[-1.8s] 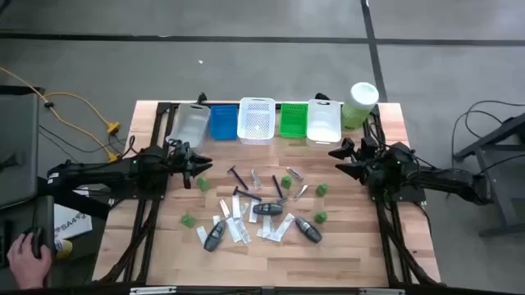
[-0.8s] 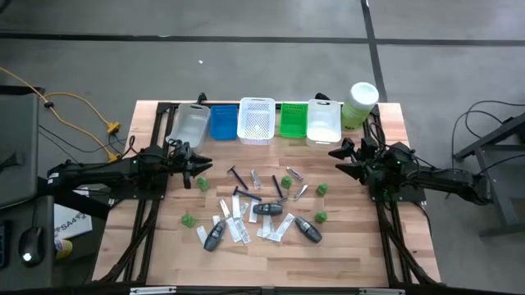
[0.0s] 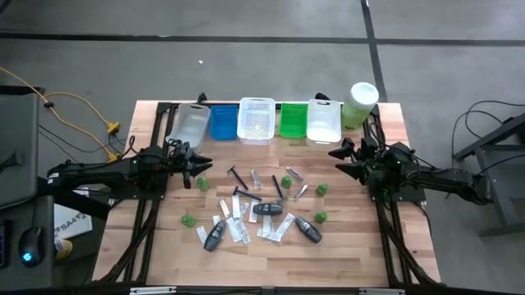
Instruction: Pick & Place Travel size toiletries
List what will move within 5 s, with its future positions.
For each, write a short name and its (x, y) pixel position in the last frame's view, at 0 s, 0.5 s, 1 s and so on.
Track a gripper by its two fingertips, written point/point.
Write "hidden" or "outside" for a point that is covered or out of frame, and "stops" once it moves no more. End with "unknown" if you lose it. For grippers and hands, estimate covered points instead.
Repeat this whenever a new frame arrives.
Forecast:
robot's left gripper: (212, 162)/(213, 167) (212, 161)/(212, 165) (212, 161)/(212, 164) (212, 161)/(215, 164) (220, 174)/(223, 177) (219, 200)/(223, 203) (223, 216)/(226, 221) (215, 221)/(223, 228) (210, 224)/(221, 231) (211, 226)/(221, 234) (208, 229)/(219, 238)

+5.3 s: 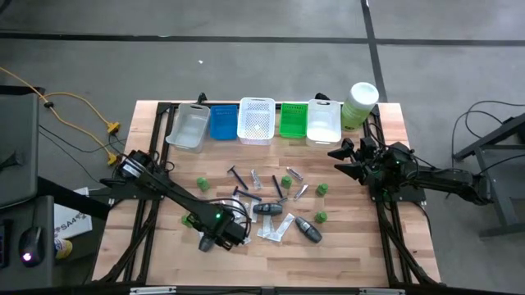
dark gray roll-on bottle: (210, 237) (208, 237) (208, 239) (209, 239) (209, 240) (210, 238) (206, 204) (194, 152) (189, 129) (190, 125) (197, 131)
robot's left gripper: (205, 231)/(216, 239) (204, 233)/(213, 240) (204, 235)/(213, 242) (207, 233)/(216, 242) (207, 236)/(214, 243) (208, 235)/(216, 242) (208, 206)/(216, 213) (192, 139)/(202, 144) (186, 121)/(196, 124) (185, 123)/(194, 125) (186, 125)/(198, 128)

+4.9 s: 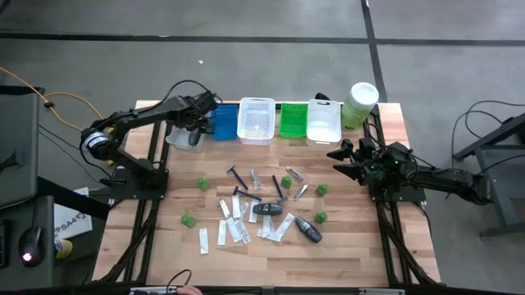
dark gray roll-on bottle: (268, 209) (268, 209) (268, 209) (268, 209) (268, 209) (268, 209) (268, 209) (269, 209) (265, 205) (235, 170) (206, 146)
robot's left gripper: (187, 124)/(199, 127) (199, 129)/(209, 135) (235, 158)/(237, 170) (265, 182)/(264, 202) (270, 198)/(266, 218) (266, 199)/(263, 218) (266, 202)/(264, 218) (266, 207)/(264, 217) (263, 200)/(262, 211) (235, 162)/(239, 171) (197, 139)/(206, 144)

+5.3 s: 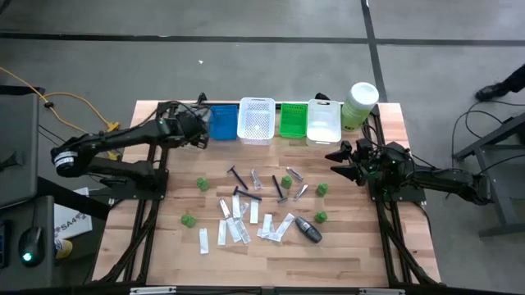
robot's left gripper: (184, 130)/(194, 133) (185, 127)/(194, 130) (185, 127)/(196, 130) (193, 127)/(204, 132) (223, 149)/(232, 158) (234, 168)/(241, 180) (217, 163)/(224, 175) (205, 157)/(212, 169) stops

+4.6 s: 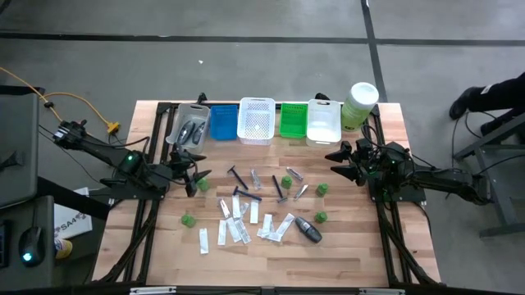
robot's right gripper: (329, 167)/(324, 157) (331, 166)/(325, 158) (343, 179)/(331, 168) (319, 180)/(317, 168) (310, 202)/(312, 186) (302, 234)/(301, 218) (306, 244)/(310, 231) (307, 249)/(311, 235) (308, 243)/(318, 229) (309, 236)/(320, 225) (307, 234)/(318, 223)

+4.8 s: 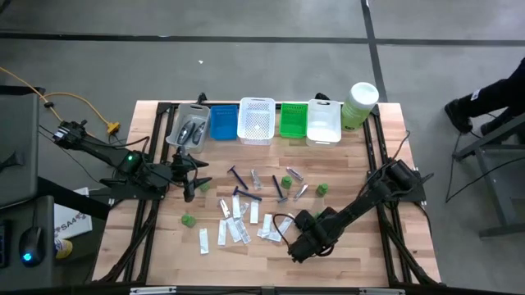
dark gray roll-on bottle: (308, 230) (304, 229) (302, 228) (300, 227) (293, 229) (278, 214) (262, 193) (250, 175) (240, 159) (234, 165) (228, 161)
robot's left gripper: (209, 165)/(212, 178) (209, 166)/(212, 179) (209, 166)/(212, 180) (209, 167)/(212, 180) (209, 167)/(212, 180) (209, 167)/(212, 180) (210, 166)/(213, 178) (211, 162)/(216, 174) (216, 153)/(221, 165) (222, 156)/(222, 170) (222, 150)/(222, 169)
robot's right gripper: (308, 235)/(319, 223) (303, 235)/(312, 225) (304, 234)/(312, 226) (304, 237)/(311, 228) (293, 237)/(298, 226) (272, 214)/(277, 202) (256, 197)/(260, 185) (246, 182)/(249, 170) (240, 164)/(243, 152) (233, 171)/(234, 158) (225, 167)/(227, 154)

